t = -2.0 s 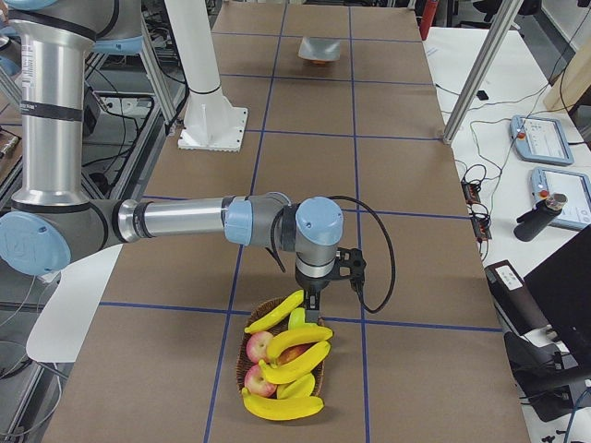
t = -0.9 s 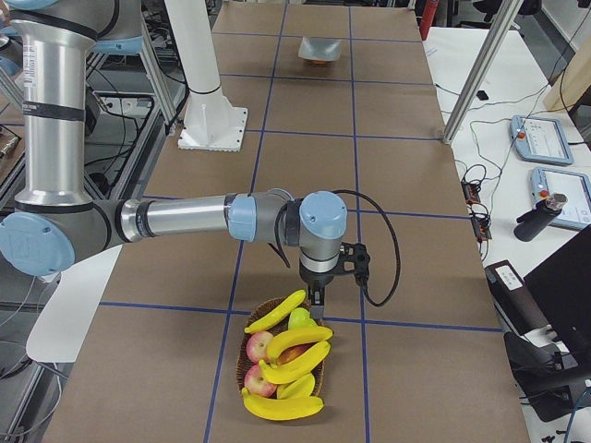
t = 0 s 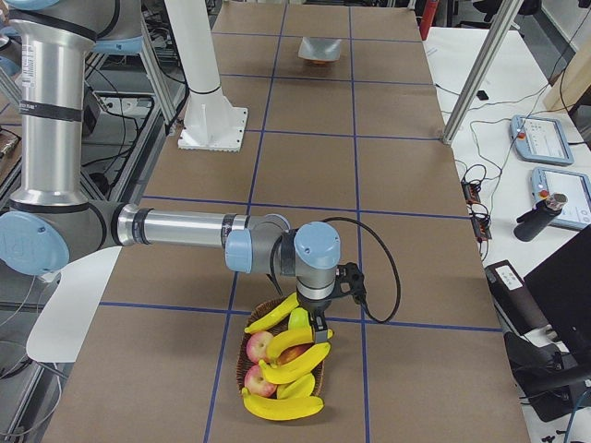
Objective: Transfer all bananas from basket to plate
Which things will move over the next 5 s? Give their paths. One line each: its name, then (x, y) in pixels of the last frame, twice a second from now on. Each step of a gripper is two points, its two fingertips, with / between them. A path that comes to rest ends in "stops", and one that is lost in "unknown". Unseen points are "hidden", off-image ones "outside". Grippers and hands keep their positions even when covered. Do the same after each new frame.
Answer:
yellow banana: (296, 366) (296, 366) (296, 366) (296, 366) (296, 366) (296, 366) (296, 367) (295, 367) (295, 366) (296, 364) (316, 353)
robot's right gripper: (310, 301)/(317, 335) (313, 326)/(325, 359) (309, 335)/(324, 366) (304, 347)/(320, 375) (302, 351)/(317, 376) (302, 353)/(314, 374) (301, 353)/(312, 373) (301, 357)/(309, 371) (303, 355)/(312, 369) (306, 351)/(315, 365) (310, 355)/(319, 369)

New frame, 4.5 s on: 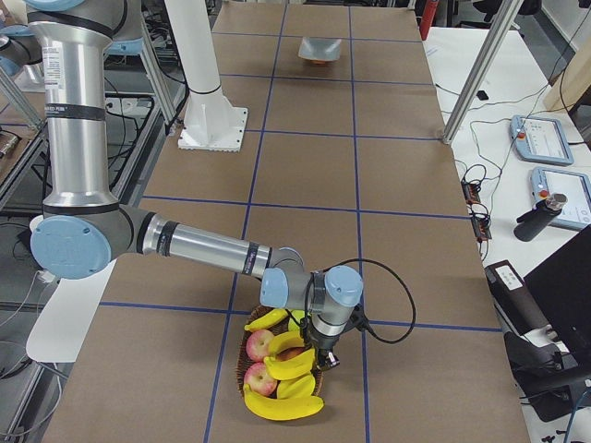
yellow banana: (296, 364) (318, 352) (339, 340) (351, 303) (350, 236) (349, 169) (345, 120) (334, 109) (324, 98) (321, 94) (321, 92)
robot's left gripper: outside outside outside outside outside outside/(350, 1) (353, 13)/(357, 15) (344, 32)/(351, 30) (327, 57)/(335, 54) (305, 70)/(312, 67) (295, 77)/(301, 74)
robot's right gripper: (307, 351)/(315, 365) (311, 355)/(319, 370) (330, 345)/(339, 361) (380, 291)/(386, 307) (387, 206)/(388, 218) (366, 145)/(365, 156) (350, 115)/(347, 125) (335, 100)/(331, 110) (326, 92)/(323, 102) stops

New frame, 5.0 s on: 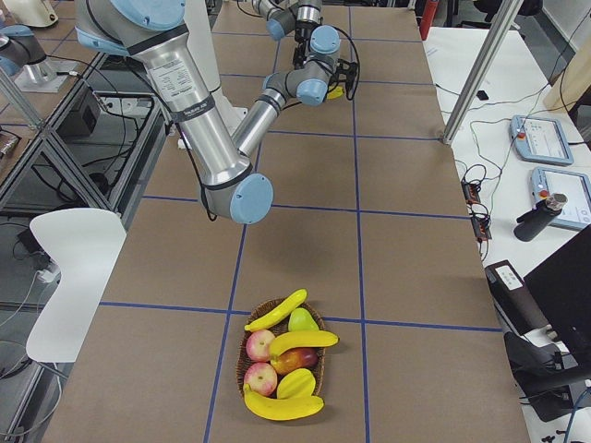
yellow banana: (321, 92) (320, 90) (319, 88) (318, 87) (317, 86) (316, 86) (316, 85) (315, 85) (324, 73) (336, 54) (336, 39)
robot's left gripper: (295, 76)/(302, 73) (294, 79)/(300, 76) (295, 83)/(301, 80) (295, 86)/(301, 83) (296, 87)/(301, 85) (295, 89)/(298, 87) (294, 89)/(297, 88) (295, 90)/(298, 89) (304, 85)/(307, 85) (320, 54)/(325, 54) (320, 40)/(324, 40)
robot's right gripper: (325, 89)/(323, 99) (325, 87)/(322, 97) (321, 85)/(319, 95) (320, 83)/(318, 94) (319, 82)/(317, 93) (319, 82)/(317, 93) (321, 78)/(317, 96) (326, 72)/(321, 95) (346, 81)/(338, 106) (362, 123)/(356, 148) (371, 158)/(368, 184)

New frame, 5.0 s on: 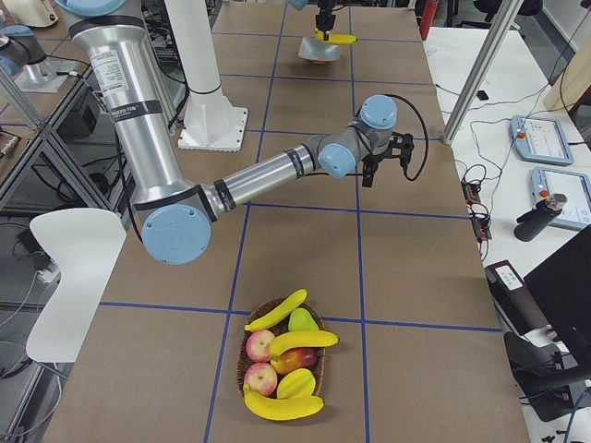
yellow banana: (336, 39) (333, 38) (330, 37) (325, 44) (322, 48) stops
robot's left gripper: (320, 40)/(324, 40) (318, 36)/(322, 38) (315, 37)/(319, 39) (314, 34)/(320, 38) (316, 30)/(322, 34) (331, 20)/(335, 27) (341, 16)/(344, 24) stops
robot's right gripper: (370, 157)/(367, 182) (379, 182)/(379, 208) (377, 201)/(378, 227) (377, 209)/(379, 235) (380, 229)/(384, 256) (373, 275)/(381, 304) (341, 309)/(350, 342) (321, 314)/(328, 347) (330, 312)/(334, 345) (326, 317)/(329, 350) (321, 317)/(323, 349)

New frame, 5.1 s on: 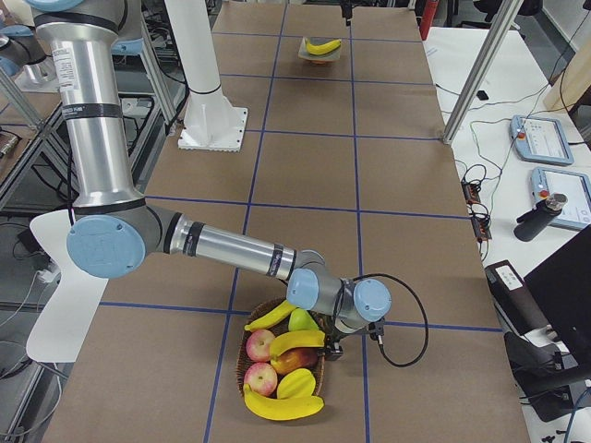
curved yellow banana: (302, 341) (302, 340) (301, 339) (305, 334) (310, 326) (336, 266) (339, 216) (338, 168) (338, 122) (330, 109) (322, 97)
robot's left gripper: (343, 17)/(347, 25) (343, 17)/(347, 25) (343, 17)/(346, 25) (342, 18)/(346, 26) (342, 18)/(345, 26) (341, 21)/(344, 28) (344, 28)/(348, 35) (341, 52)/(347, 55) (333, 61)/(339, 60) (322, 68)/(328, 65) (315, 78)/(320, 75)
robot's right gripper: (320, 317)/(322, 349) (318, 319)/(320, 350) (318, 328)/(320, 343) (326, 323)/(328, 338) (336, 305)/(338, 321) (364, 242)/(367, 256) (372, 178)/(372, 190) (359, 138)/(357, 147) (351, 122)/(347, 130) (342, 103)/(337, 110) (337, 97)/(332, 104)

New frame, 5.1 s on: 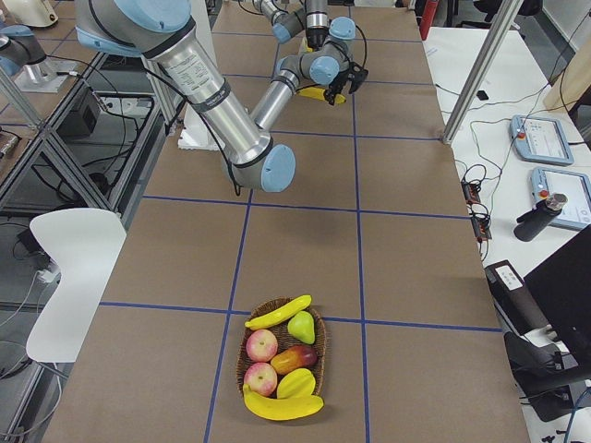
curved yellow banana: (320, 94) (320, 94) (320, 93) (320, 92) (320, 92) (319, 91) hidden hidden hidden (344, 46) (343, 44)
robot's left gripper: (314, 80)/(320, 77) (314, 84)/(319, 82) (309, 89)/(315, 88) (306, 94)/(311, 93) (306, 97)/(308, 97) (305, 97)/(307, 97) (306, 97)/(309, 97) (315, 90)/(318, 90) (332, 67)/(336, 68) (335, 54)/(340, 55) (332, 45)/(338, 46)
robot's right gripper: (337, 97)/(331, 104) (336, 95)/(331, 102) (336, 95)/(331, 102) (336, 94)/(331, 101) (336, 93)/(330, 101) (336, 85)/(329, 98) (337, 87)/(326, 105) (350, 88)/(337, 106) (362, 92)/(350, 113) (368, 103)/(356, 125) (366, 132)/(356, 156)

